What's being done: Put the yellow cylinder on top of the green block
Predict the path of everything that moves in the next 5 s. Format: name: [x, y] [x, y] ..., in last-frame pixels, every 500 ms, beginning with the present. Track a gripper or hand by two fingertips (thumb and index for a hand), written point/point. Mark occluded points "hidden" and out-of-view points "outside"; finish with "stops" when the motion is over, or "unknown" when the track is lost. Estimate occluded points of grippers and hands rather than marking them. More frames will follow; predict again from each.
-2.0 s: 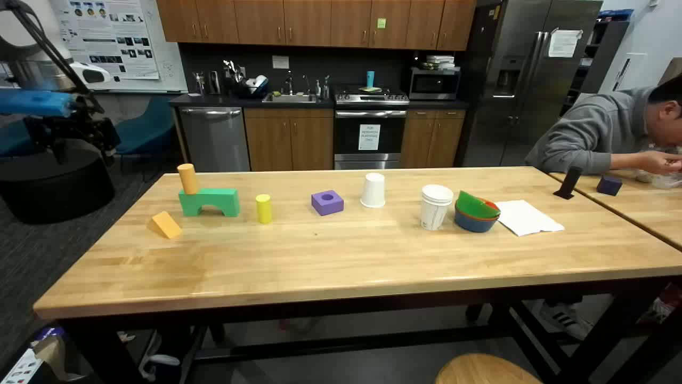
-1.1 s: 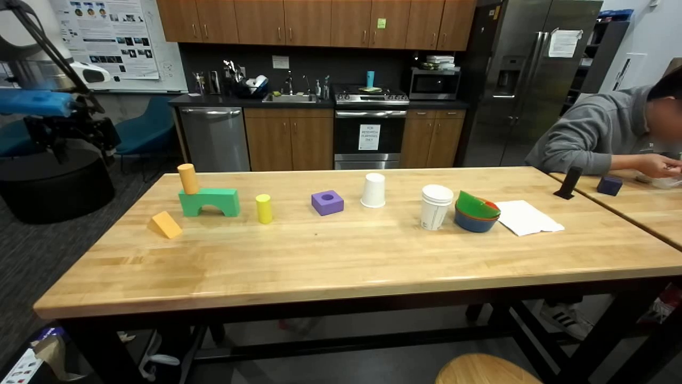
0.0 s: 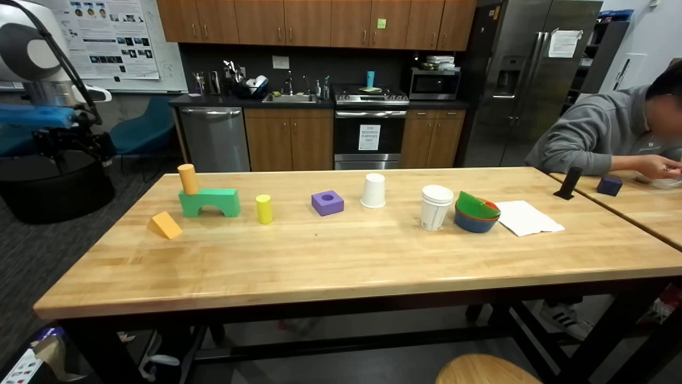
human hand: [678, 163]/[680, 170] [678, 163]/[680, 170] [678, 163]/[680, 170] [678, 163]/[680, 170] [671, 158]/[674, 163] [671, 153]/[675, 159] stops
gripper: [106, 176]/[68, 174] [108, 182]/[74, 178] [116, 184]/[83, 180] [130, 193]/[100, 188] [143, 198]/[114, 192] [153, 197]/[120, 195] [170, 198]/[134, 198] [182, 200]/[145, 199] [182, 200]/[145, 200] [188, 212]/[153, 211] [219, 218]/[187, 217]

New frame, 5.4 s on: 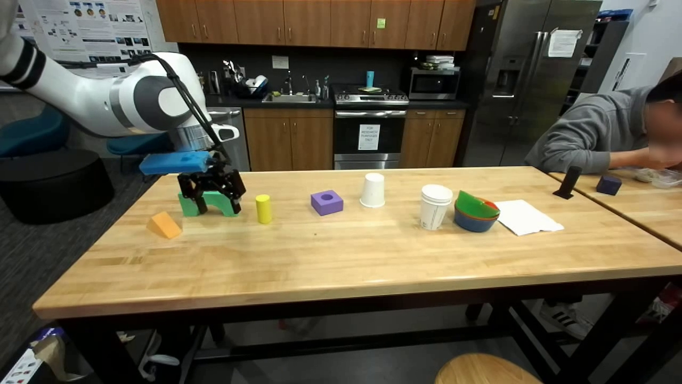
gripper: [237, 213]/[206, 213] [248, 202]/[217, 206] [255, 206]/[225, 209] [269, 205]/[240, 207] [269, 194]/[240, 195] [265, 191]/[236, 191] [265, 197]/[237, 197] [271, 199]/[243, 198] [272, 199]/[244, 198] [273, 202]/[246, 201] [275, 205]/[247, 203]

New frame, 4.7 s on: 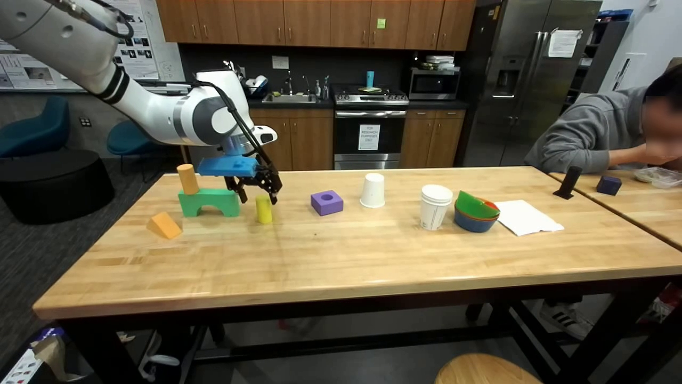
yellow cylinder: [264, 209] [264, 209] [263, 209] [265, 206] [264, 195] [257, 186] [250, 183] [246, 180] [241, 178] [234, 176] [230, 175]
human hand: [665, 149]/[671, 154] [667, 156]/[671, 163] [677, 159]/[680, 167] stops
gripper: [274, 203]/[246, 202] [275, 205]/[249, 203] [270, 207]/[258, 206] [270, 204]/[259, 203] [271, 192]/[258, 191] [264, 182]/[251, 183] [256, 179]/[243, 181] [252, 177]/[239, 179] [249, 174]/[236, 176] [241, 172]/[228, 174] [238, 172]/[225, 174]

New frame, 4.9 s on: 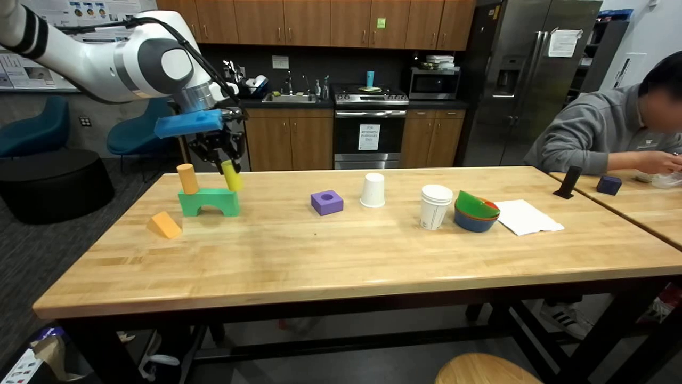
yellow cylinder: [231, 175] [225, 176] [222, 175] [219, 173] [217, 174] [214, 174] stops
gripper: [239, 172]/[225, 174] [232, 172]/[219, 174] [229, 172]/[216, 174] [227, 170]/[213, 172] [224, 169]/[211, 171] [221, 170]/[207, 172] stops

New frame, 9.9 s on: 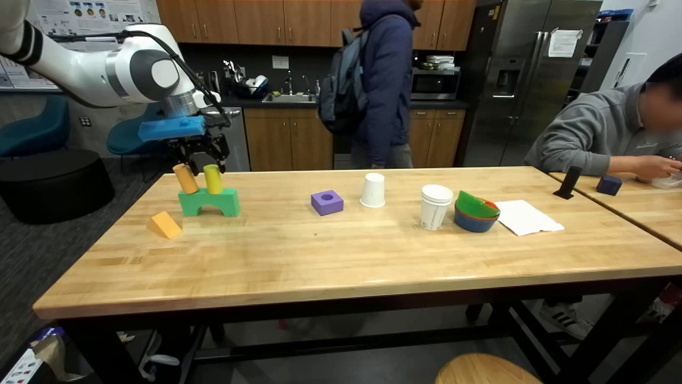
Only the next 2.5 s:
gripper: [223, 173]/[199, 175] [223, 172]/[199, 175] [226, 171]/[195, 174] [226, 171]/[196, 175] [236, 169]/[206, 172] [243, 140]/[212, 145]

